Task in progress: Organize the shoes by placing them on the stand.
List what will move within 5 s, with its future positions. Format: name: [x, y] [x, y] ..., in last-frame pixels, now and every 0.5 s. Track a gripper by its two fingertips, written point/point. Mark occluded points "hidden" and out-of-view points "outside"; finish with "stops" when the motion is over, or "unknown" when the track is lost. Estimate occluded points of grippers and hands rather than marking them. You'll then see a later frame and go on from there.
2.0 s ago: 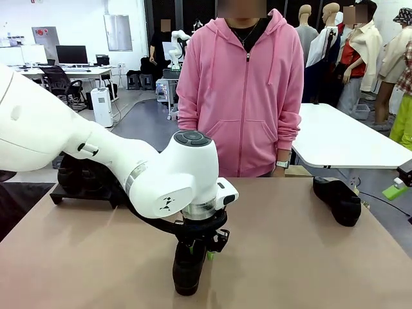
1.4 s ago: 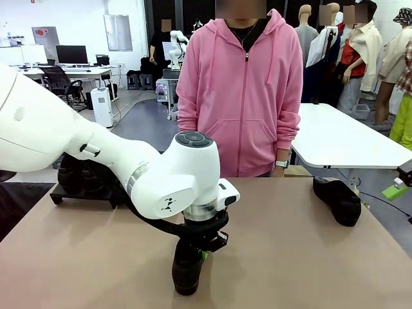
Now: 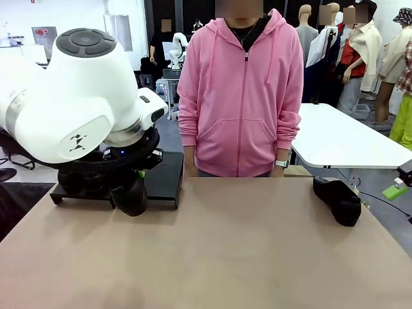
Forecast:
black leather shoe: [133, 173] [139, 161] [139, 160] [138, 165] [139, 168] stops
robot's left gripper: [142, 173]/[140, 173] [143, 160]/[142, 160] [144, 154]/[143, 153] [143, 163]/[142, 162] [147, 164]/[139, 162] [154, 158]/[133, 153] [152, 167]/[126, 169] [137, 182]/[116, 195] [142, 187]/[124, 201] stops

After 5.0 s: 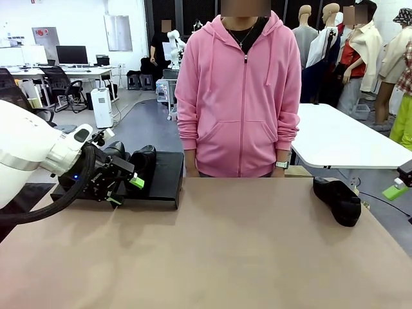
black leather shoe: [338, 201] [338, 201] [338, 201] [338, 201] [338, 201] [338, 201] [337, 200] [340, 201] [344, 203] [348, 205] [297, 214]
robot's right gripper: outside/[386, 197] [369, 196]/[339, 188] [355, 186]/[327, 184] [349, 186]/[323, 185] [342, 195]/[317, 191] [339, 199]/[320, 195] [332, 197]/[326, 196] [334, 191]/[333, 191] [344, 190]/[343, 190] [347, 199]/[346, 199] [270, 202]/[269, 202]

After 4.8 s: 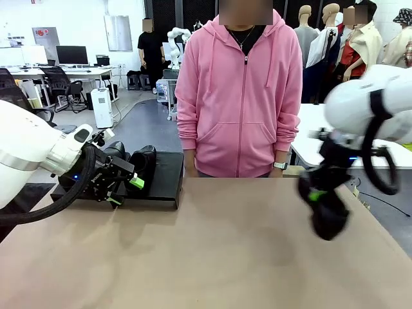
black leather shoe: [324, 205] [257, 227] [213, 240] [218, 247] [219, 252] stops
robot's right gripper: [318, 199]/[317, 199] [227, 217]/[226, 217] [205, 232]/[204, 231] [205, 234]/[204, 234] [211, 245]/[210, 245] [214, 242]/[198, 239] [287, 204]/[258, 184] [382, 212]/[364, 182] [380, 232]/[364, 207] [382, 228]/[366, 201] [382, 228]/[366, 201]

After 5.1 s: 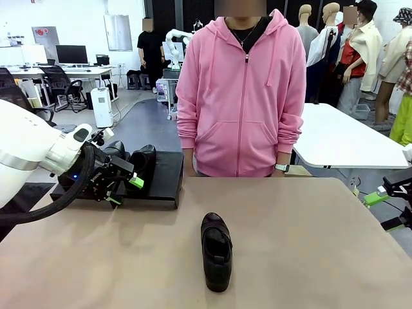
black leather shoe: [217, 252] [217, 252] [217, 252] [217, 252] [217, 252] [215, 252] [215, 240] [216, 228] [159, 176] [162, 181] [161, 162]
robot's left gripper: [141, 185]/[122, 199] [194, 221]/[163, 228] [220, 233]/[186, 232] [222, 237]/[189, 238] [213, 244]/[183, 246] [206, 246]/[192, 248] [202, 248]/[201, 248] [203, 225]/[202, 225] [146, 175]/[144, 175] [148, 180]/[147, 180] [148, 161]/[147, 161]

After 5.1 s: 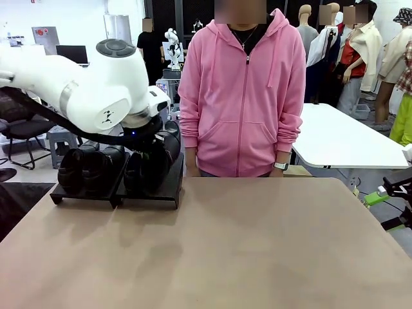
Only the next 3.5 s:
black leather shoe: [160, 158] [160, 154] [164, 159] [165, 166] stops
robot's left gripper: [147, 156]/[146, 156] [149, 155]/[148, 155] [154, 158]/[153, 158] [161, 155]/[150, 155] [166, 148]/[143, 148] [170, 145]/[142, 145] [125, 166]/[97, 174] [85, 176]/[68, 198]

